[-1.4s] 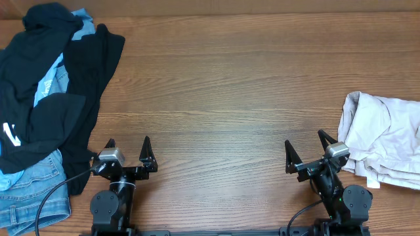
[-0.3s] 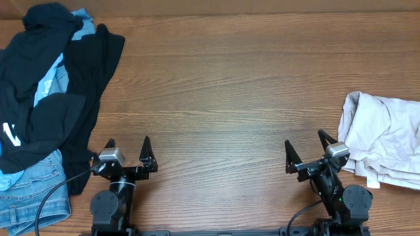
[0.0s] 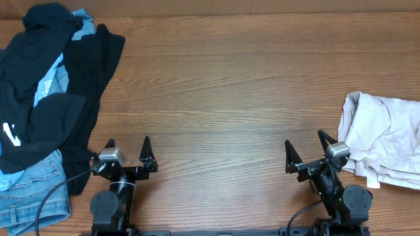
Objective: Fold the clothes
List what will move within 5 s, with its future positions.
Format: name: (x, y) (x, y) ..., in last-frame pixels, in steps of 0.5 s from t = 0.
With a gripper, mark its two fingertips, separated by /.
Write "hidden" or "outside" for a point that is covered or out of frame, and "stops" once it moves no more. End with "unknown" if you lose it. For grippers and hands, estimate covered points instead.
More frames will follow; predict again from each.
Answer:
black Nike T-shirt: (34, 92) (34, 92) (34, 92) (34, 92) (34, 92) (34, 92) (34, 92) (64, 93) (115, 95) (133, 93) (174, 128)
plain black garment: (87, 95) (87, 95) (87, 95) (87, 95) (87, 95) (87, 95) (87, 95) (87, 99) (88, 107) (90, 108) (95, 123)
robot's left gripper: (114, 140)/(147, 137) (104, 147)/(140, 142) (76, 134)/(117, 127) (43, 151)/(69, 136) (43, 147)/(68, 134) (55, 147)/(69, 141) (54, 143)/(63, 139) (66, 122)/(66, 122) (214, 102)/(214, 102) (228, 131)/(228, 131) (229, 163)/(229, 163)
robot's right gripper: (286, 141)/(318, 131) (295, 139)/(324, 137) (291, 141)/(319, 151) (291, 141)/(320, 151) (291, 139)/(320, 149) (291, 139)/(320, 149) (291, 138)/(320, 147) (293, 128)/(322, 137) (295, 121)/(325, 130) (300, 121)/(330, 131) (312, 108)/(343, 120)

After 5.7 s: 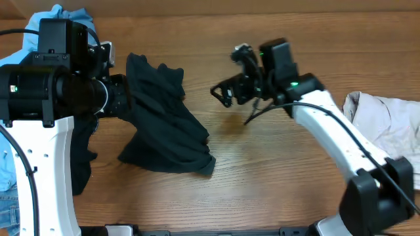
black Nike T-shirt: (161, 123) (161, 123) (168, 117) (190, 101) (234, 71) (223, 94) (215, 98) (215, 98) (216, 95) stops
robot's left gripper: (128, 101)/(128, 101) (128, 101)/(128, 101) (128, 101)/(128, 101) (112, 55)/(112, 55) (110, 48)/(110, 48) (113, 64)/(113, 64) (113, 66)/(113, 66) (113, 66)/(113, 66) (111, 68)/(112, 68) stops
robot's right gripper: (214, 92)/(237, 80) (171, 98)/(189, 81) (171, 98)/(173, 96) (305, 11)/(305, 11) (338, 51)/(338, 51) (331, 64)/(349, 71) (255, 137)/(269, 138) (248, 143)/(261, 145) (268, 129)/(268, 129) (297, 104)/(297, 105) (290, 115)/(295, 117)

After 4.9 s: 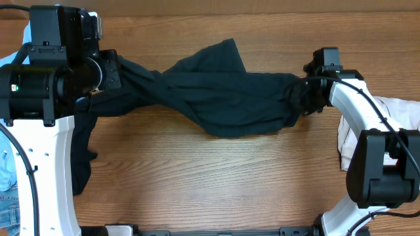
black Nike T-shirt: (217, 92) (217, 93) (218, 95) (219, 96) (220, 94) (220, 86) (233, 79) (233, 62) (236, 45) (245, 38) (226, 77)
robot's left gripper: (110, 69)/(111, 69) (110, 68)/(111, 68) (111, 69)/(111, 69) (121, 83)/(122, 83) (121, 83)/(122, 83) (118, 79)/(118, 79) (75, 54)/(75, 54) (65, 54)/(65, 54) outside (114, 53)/(114, 53) (144, 108)/(144, 108)
robot's right gripper: (289, 101)/(295, 103) (288, 134)/(292, 136) (256, 138)/(262, 139) (262, 130)/(270, 131) (259, 126)/(267, 126) (309, 83)/(309, 83) (402, 48)/(402, 48) (419, 29)/(419, 30) outside (372, 59)/(372, 59) (352, 103)/(352, 103)

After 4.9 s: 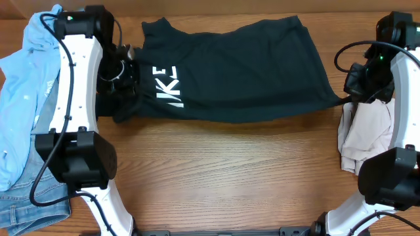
black Nike T-shirt: (226, 74) (226, 87) (229, 92) (231, 95) (231, 89) (231, 87) (231, 87) (230, 87) (228, 85) stops
plain black garment: (98, 121) (98, 121) (98, 121) (98, 121) (98, 121) (98, 121) (98, 121) (92, 123) (87, 125) (83, 125) (81, 126)
robot's left gripper: (138, 97)/(138, 97) (148, 140)/(148, 140) (152, 182)/(152, 182) (144, 138)/(144, 138) (133, 97)/(135, 95) (136, 102)/(146, 97) (139, 112)/(146, 109) (116, 117)/(116, 117) (104, 103)/(106, 103) (86, 98)/(97, 93) (99, 106)/(114, 99)
robot's right gripper: (352, 101)/(352, 101) (344, 121)/(345, 121) (363, 148)/(363, 149) (357, 127)/(357, 128) (348, 94)/(348, 94) (342, 92)/(342, 92) (326, 99)/(332, 103) (306, 105)/(310, 106) (306, 112)/(310, 113) stops

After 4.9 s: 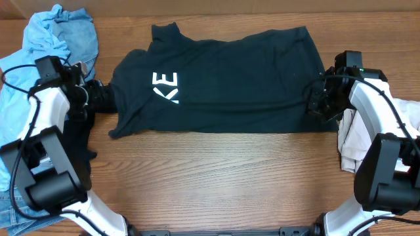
plain black garment: (81, 126) (80, 125) (74, 117) (78, 117) (82, 117) (81, 115) (61, 119) (58, 117) stops
robot's left gripper: (94, 101)/(109, 93) (105, 101)/(105, 101) (34, 72)/(41, 68) (75, 78)/(75, 78) (92, 91)/(108, 83) (87, 68)/(87, 68) (5, 96)/(16, 84) (98, 54)/(121, 50) (133, 40)/(150, 34) (143, 53)/(158, 47) (153, 51)/(162, 48)
robot's right gripper: (306, 112)/(310, 113) (306, 113)/(310, 114) (307, 113)/(311, 115) (308, 113)/(311, 115) (307, 114)/(311, 116) (307, 115)/(311, 116) (307, 115)/(311, 116) (305, 101)/(313, 104) (307, 97)/(315, 101) stops

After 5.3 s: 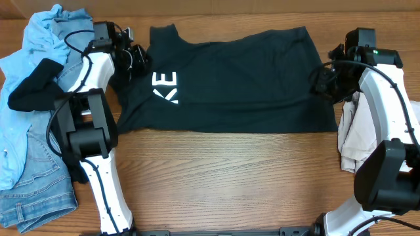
black Nike T-shirt: (226, 86) (226, 87) (228, 88) (228, 99) (228, 107) stops
folded white garment: (384, 139) (384, 139) (384, 139) (384, 139) (384, 139) (384, 139) (385, 139) (392, 138) (407, 144) stops
robot's left gripper: (146, 63)/(152, 60) (127, 69)/(133, 66) (149, 120)/(158, 118) (148, 143)/(156, 141) (150, 154)/(154, 152) (147, 135)/(156, 132) (144, 132)/(155, 129) (144, 133)/(155, 130) (144, 134)/(155, 130) (140, 118)/(158, 115) (139, 49)/(160, 48)
robot's right gripper: (311, 92)/(319, 95) (320, 104)/(328, 108) (317, 119)/(326, 123) (319, 136)/(329, 140) (324, 136)/(333, 141) (340, 122)/(349, 126) (363, 137)/(367, 140) (375, 134)/(379, 139) (391, 136)/(398, 145) (341, 80)/(356, 89) (311, 82)/(329, 88)

